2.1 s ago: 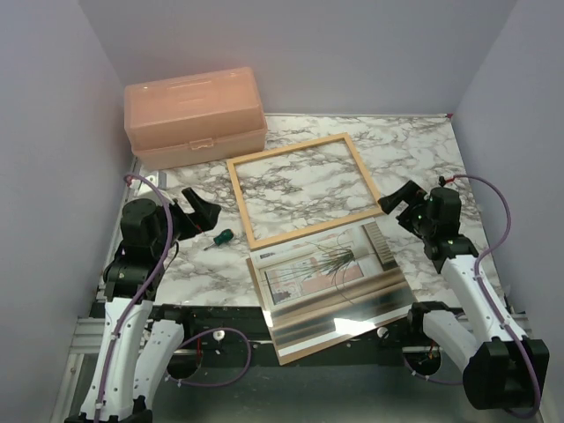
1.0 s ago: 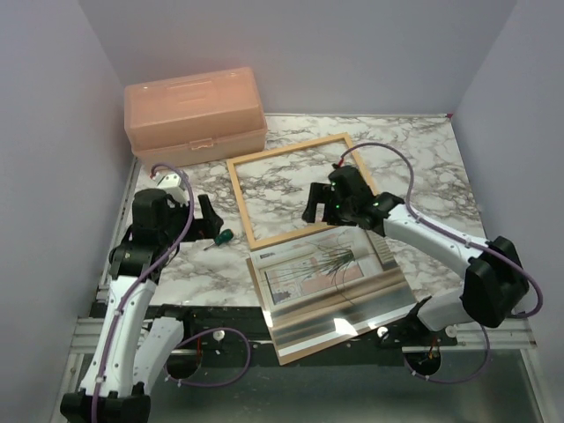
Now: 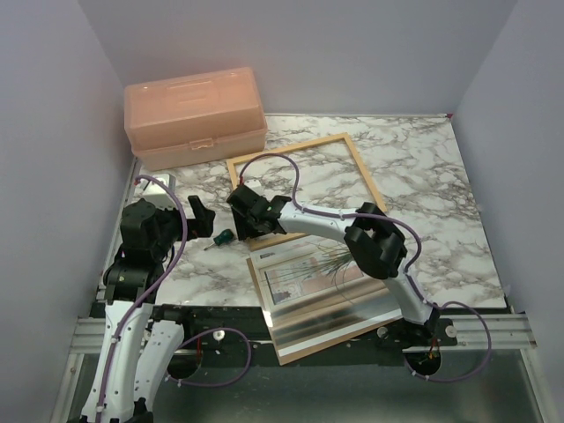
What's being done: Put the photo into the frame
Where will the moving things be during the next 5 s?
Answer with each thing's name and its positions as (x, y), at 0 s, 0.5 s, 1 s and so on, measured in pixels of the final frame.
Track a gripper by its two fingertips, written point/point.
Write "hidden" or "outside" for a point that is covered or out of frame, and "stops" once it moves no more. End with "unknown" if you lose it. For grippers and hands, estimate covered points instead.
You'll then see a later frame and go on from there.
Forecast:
wooden picture frame: (302, 187) (299, 183) (319, 197) (339, 210) (333, 224) (331, 226) (331, 226) (331, 226) (329, 225) (319, 223) (311, 216)
robot's left gripper: (180, 212)/(212, 211) (179, 212)/(212, 211) (180, 213)/(212, 213) (185, 216)/(217, 216) (199, 217)/(228, 221) (218, 220)/(244, 227) (262, 256)/(285, 263) (292, 273)/(314, 290) (307, 286)/(326, 304) (313, 296)/(317, 300) (307, 279)/(311, 282)
robot's right gripper: (242, 234)/(259, 230) (247, 235)/(252, 233) (258, 226)/(264, 224) (301, 260)/(307, 258) (292, 293)/(300, 288) (279, 283)/(303, 274) (308, 278)/(335, 277) (332, 275)/(358, 282) (344, 275)/(371, 284) (346, 273)/(372, 284) (342, 268)/(365, 280)

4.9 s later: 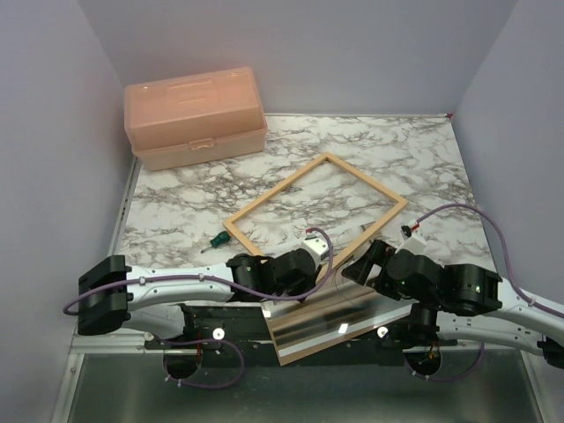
wooden picture frame: (314, 217) (301, 215) (282, 217) (277, 217) (263, 201) (264, 189) (286, 160) (327, 179) (313, 180) (310, 182) (309, 195)
green-handled screwdriver: (217, 241) (215, 242) (215, 242) hidden hidden (220, 242) (240, 245) (248, 248) (248, 248) hidden (248, 248)
robot's left gripper: (310, 282)/(313, 285) (290, 273)/(294, 276) (268, 277)/(271, 280) (260, 276)/(264, 279) (246, 263)/(269, 282) (226, 247)/(252, 266) (214, 246)/(237, 263) (231, 248)/(258, 264) (249, 249)/(278, 259) (249, 251)/(276, 257) (247, 253)/(273, 260)
robot's right gripper: (344, 270)/(368, 281) (319, 261)/(341, 271) (285, 246)/(304, 258) (294, 233)/(307, 245) (283, 219)/(287, 223) (275, 190)/(281, 194) (309, 166)/(315, 169) (335, 180)/(344, 182) (315, 174)/(324, 175) (313, 168)/(322, 169) (314, 178)/(322, 178)

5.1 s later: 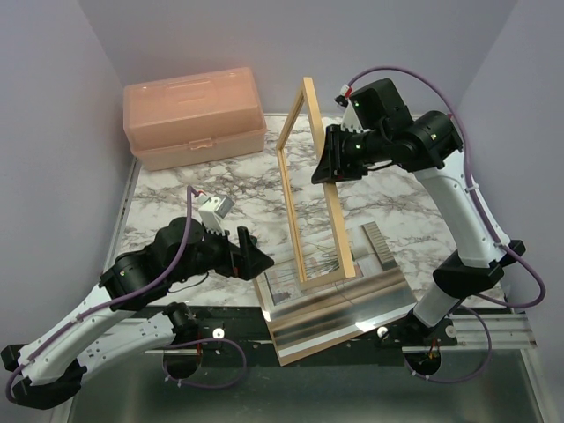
wooden picture frame: (309, 197) (305, 209) (300, 220) (284, 226) (267, 232) (260, 238) (267, 242) (274, 247) (279, 244) (287, 231) (295, 233)
robot's left gripper: (247, 253)/(273, 260) (254, 253)/(280, 259) (255, 248)/(279, 251) (242, 246)/(264, 249) (250, 238)/(267, 243) (233, 248)/(248, 246) (227, 252)/(232, 251) (225, 250)/(229, 250) (230, 249)/(233, 249) (236, 235)/(240, 234) (241, 259)/(258, 254)
robot's right gripper: (314, 180)/(323, 180) (306, 188)/(314, 189) (290, 181)/(307, 183) (270, 178)/(285, 181) (262, 183)/(274, 188) (284, 199)/(302, 203) (303, 230)/(326, 235) (317, 234)/(336, 242) (324, 230)/(337, 239) (345, 211)/(349, 212) (352, 218)/(357, 219)

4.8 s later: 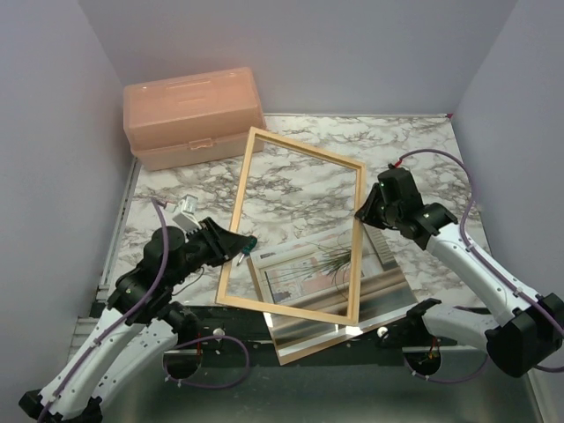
wooden picture frame: (298, 228) (291, 240) (288, 242) (289, 243) (289, 248) (284, 250) (282, 244) (288, 233) (292, 220) (296, 213) (305, 217)
robot's left gripper: (244, 241)/(250, 238) (244, 264)/(260, 260) (234, 259)/(257, 258) (234, 263)/(251, 262) (242, 263)/(247, 262) (238, 251)/(242, 248) (233, 238)/(236, 236) (233, 228)/(235, 227) (233, 219)/(235, 218) (229, 216)/(230, 214) (227, 219)/(230, 214)
robot's right gripper: (356, 215)/(361, 217) (349, 219)/(354, 220) (344, 222)/(348, 223) (345, 223)/(349, 224) (342, 222)/(355, 225) (333, 225)/(357, 234) (334, 227)/(347, 240) (336, 233)/(347, 244) (342, 229)/(341, 236) (347, 221)/(344, 225) (348, 218)/(347, 220)

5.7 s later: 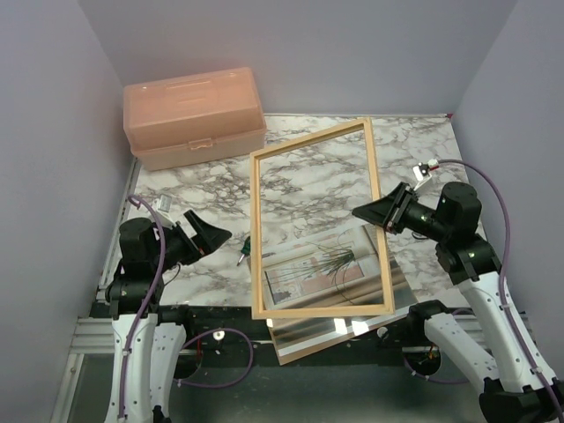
wooden picture frame: (317, 223) (349, 212) (352, 224) (352, 227) (351, 228) (349, 229) stops
green-handled screwdriver: (248, 248) (248, 248) (248, 248) (248, 248) (243, 249) (219, 247) (210, 246) (210, 245) hidden hidden (210, 245)
robot's left gripper: (208, 242)/(229, 231) (207, 249)/(229, 235) (224, 245)/(251, 236) (235, 244)/(259, 241) (240, 244)/(250, 244) (212, 240)/(222, 237) (197, 246)/(223, 236) (208, 244)/(236, 234) (252, 285)/(273, 278) (262, 304)/(280, 296) (270, 305)/(285, 297)
robot's right gripper: (355, 210)/(358, 212) (378, 201)/(383, 204) (379, 209)/(384, 212) (379, 212)/(384, 215) (377, 211)/(382, 214) (376, 211)/(381, 214) stops

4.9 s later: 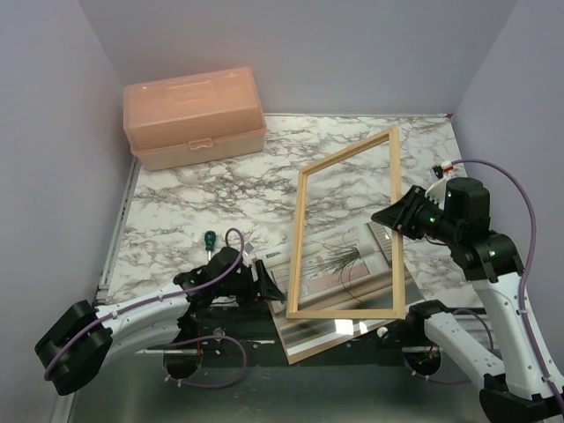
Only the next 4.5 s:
wooden picture frame: (347, 233) (347, 228) (349, 213) (337, 194) (323, 171) (323, 159) (316, 159) (311, 161) (312, 165) (313, 167)
robot's left gripper: (268, 305)/(283, 297) (273, 305)/(289, 298) (271, 307)/(287, 300) (251, 300)/(272, 295) (247, 295)/(268, 293) (244, 296)/(266, 294) (241, 302)/(264, 299) stops
robot's right gripper: (375, 215)/(380, 218) (375, 210)/(380, 213) (376, 195)/(381, 198) (360, 172)/(365, 175) (346, 148)/(351, 151) (344, 135)/(349, 139) (343, 138)/(347, 141) (345, 155)/(349, 158) (345, 162)/(361, 170) (357, 164)/(380, 173)

